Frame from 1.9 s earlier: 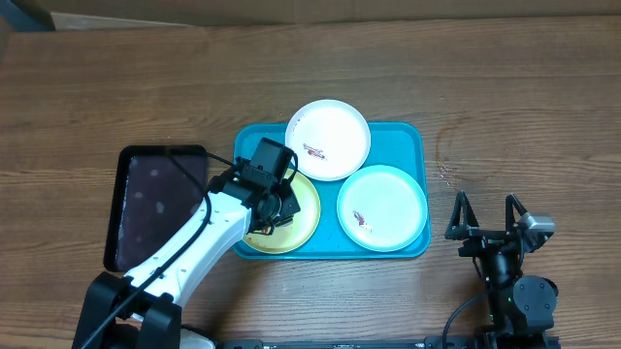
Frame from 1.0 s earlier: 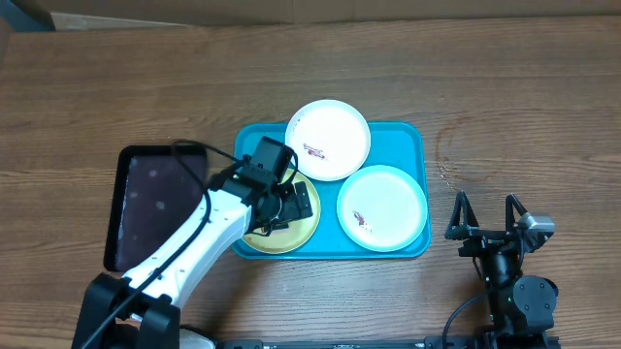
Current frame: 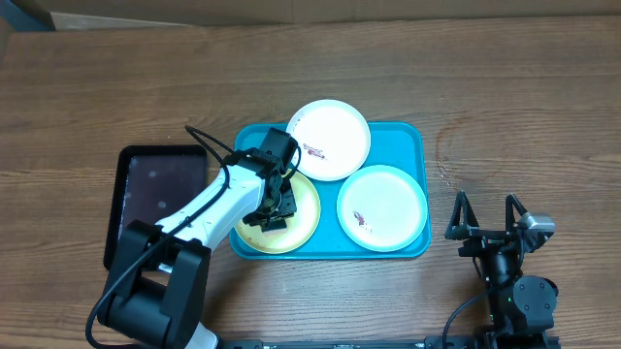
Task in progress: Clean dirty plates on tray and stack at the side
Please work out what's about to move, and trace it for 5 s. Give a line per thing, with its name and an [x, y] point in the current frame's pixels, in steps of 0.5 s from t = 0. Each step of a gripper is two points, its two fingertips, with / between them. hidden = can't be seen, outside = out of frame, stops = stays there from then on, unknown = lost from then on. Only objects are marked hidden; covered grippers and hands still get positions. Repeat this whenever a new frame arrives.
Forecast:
green and pink sponge: [274, 224] [277, 220] [281, 221] [285, 218] [288, 208] [282, 214] stops
robot's left gripper: [263, 216]/[281, 212] [262, 206]/[287, 200] [271, 206]/[277, 205] [282, 207]/[282, 207] [281, 197]/[282, 197] [276, 199]/[276, 199] stops
robot's right gripper: [461, 193]/[509, 196] [461, 193]/[509, 196] [461, 193]/[509, 196] [461, 193]/[509, 196] [461, 193]/[509, 196] [463, 189]/[505, 186] [453, 203]/[472, 187] [433, 147]/[471, 144] [354, 156]/[369, 157] [322, 172]/[337, 173] [315, 187]/[331, 187]

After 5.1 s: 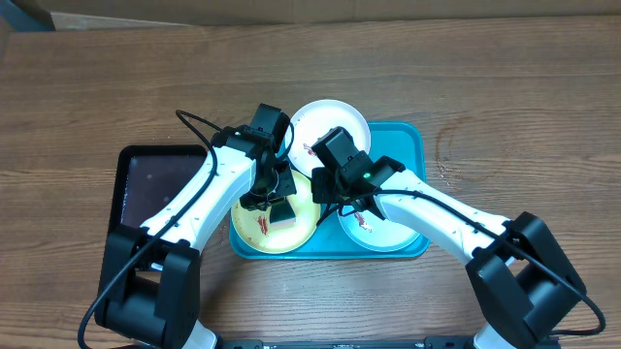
white plate: [328, 140] [328, 140] [329, 139] [331, 137] [339, 132] [339, 132] [339, 132] [339, 132] [337, 132] stops
green and pink sponge: [282, 214] [282, 214] [282, 214] [283, 214] [285, 213] [287, 207] [278, 195] [269, 184] [253, 182] [236, 183] [219, 184]
robot's left gripper: [277, 200]/[277, 199] [277, 200]/[277, 200] [277, 200]/[277, 200] [277, 200]/[278, 200] [279, 200]/[279, 200] [285, 200]/[286, 200] [259, 200]/[259, 200] [249, 176]/[249, 176] [279, 181]/[279, 181] [244, 189]/[244, 189] [208, 167]/[209, 166]
robot's right gripper: [316, 186]/[332, 185] [315, 188]/[329, 187] [319, 192]/[324, 192] [320, 193]/[321, 193] [319, 193]/[319, 193] stops

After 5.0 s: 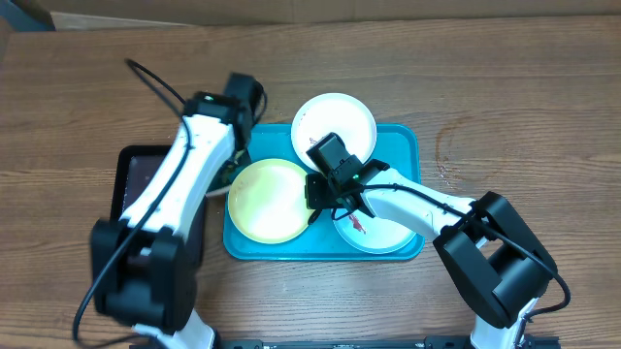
yellow plate: [271, 201] [278, 179] [278, 161] [273, 144] [268, 128] [282, 115] [310, 106] [341, 102] [385, 121] [430, 141] [466, 156]
green and pink sponge: [219, 184] [190, 189] [178, 193] [178, 197] stops
robot's left gripper: [208, 167]/[209, 166] [166, 167]/[166, 167] [162, 186]/[162, 186] stops
robot's right gripper: [316, 195]/[316, 195] [321, 178]/[321, 178] [345, 112]/[345, 112] [314, 115]/[314, 115] [310, 119]/[310, 119] [315, 119]/[315, 119] [343, 113]/[343, 113] [436, 103]/[436, 103] [511, 149]/[511, 149] [490, 154]/[511, 181] [403, 113]/[435, 130]

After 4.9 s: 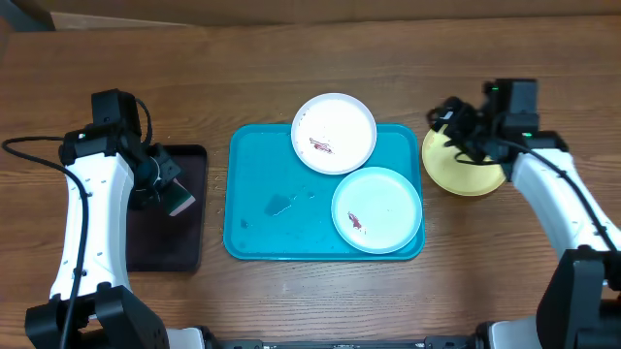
white plate: [334, 134] [334, 134] [334, 134] [333, 134] [333, 134] [333, 134] [316, 140] [291, 169] [282, 181] [277, 189] [276, 192]
robot's right gripper: [424, 115]/[453, 134] [357, 122]/[396, 131] [358, 117]/[396, 125] [366, 122]/[391, 127] [372, 131]/[381, 134] [369, 137]/[375, 138] [360, 141]/[360, 141] [332, 165]/[332, 165] [319, 192]/[319, 192] [313, 195]/[325, 197] [291, 145]/[316, 134]

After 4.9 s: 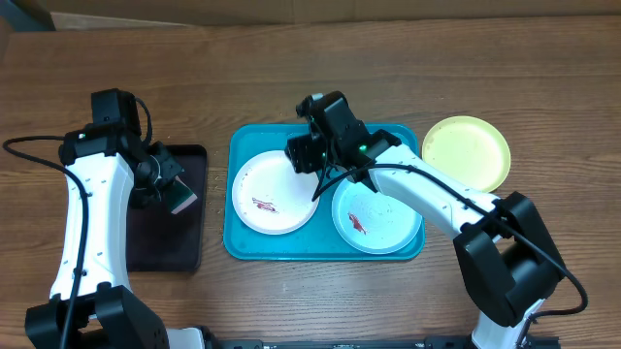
white plate: [276, 192] [276, 192] [276, 192] [272, 189] [269, 178] [270, 173] [273, 169] [276, 170] [278, 172] stops
green and pink sponge: [180, 198] [180, 198] [180, 198] [180, 198] [188, 194] [217, 181] [247, 174] [261, 175] [271, 176] [280, 177] [248, 177]
robot's left gripper: [167, 186]/[167, 185] [167, 186]/[167, 185] [167, 186]/[167, 186] [167, 186]/[168, 186] [176, 184]/[176, 184] [206, 173]/[206, 173] [245, 169]/[245, 169] [259, 153]/[260, 153] [287, 161]/[287, 160] [278, 167]/[278, 167] [236, 162]/[236, 161]
robot's right gripper: [289, 151]/[315, 142] [304, 160]/[320, 152] [303, 168]/[316, 161] [310, 168]/[311, 168] [312, 174]/[312, 174] [313, 182]/[313, 182] [316, 183]/[316, 183] [326, 187]/[326, 187] stops

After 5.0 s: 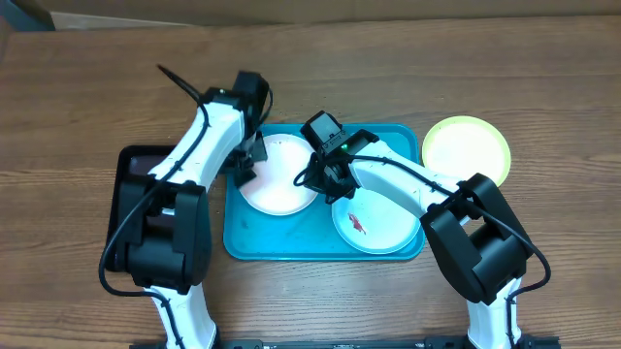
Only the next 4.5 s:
white plate: [278, 174] [281, 174] [281, 174] [280, 174] [281, 171] [281, 171] [291, 164] [318, 134] [308, 118] [296, 119]
green and pink sponge: [245, 178] [282, 162] [276, 178] [236, 183] [203, 174] [174, 165] [185, 179] [188, 184] [180, 188] [178, 189]
robot's left gripper: [236, 166]/[236, 166] [276, 139]/[277, 139] [272, 167]/[272, 167] [220, 160]/[221, 160] [194, 157]/[194, 157] [157, 150]/[157, 150] [176, 169]/[177, 169] [179, 171]/[179, 171] [165, 178]/[165, 177] [165, 178]/[166, 178]
robot's right gripper: [323, 185]/[323, 185] [326, 184]/[326, 184] [326, 184]/[326, 184] [325, 184]/[325, 184] [325, 179]/[325, 179] [326, 179]/[326, 179] [332, 170]/[332, 170] [366, 116]/[366, 116] [335, 111]/[335, 111] [325, 116]/[325, 116]

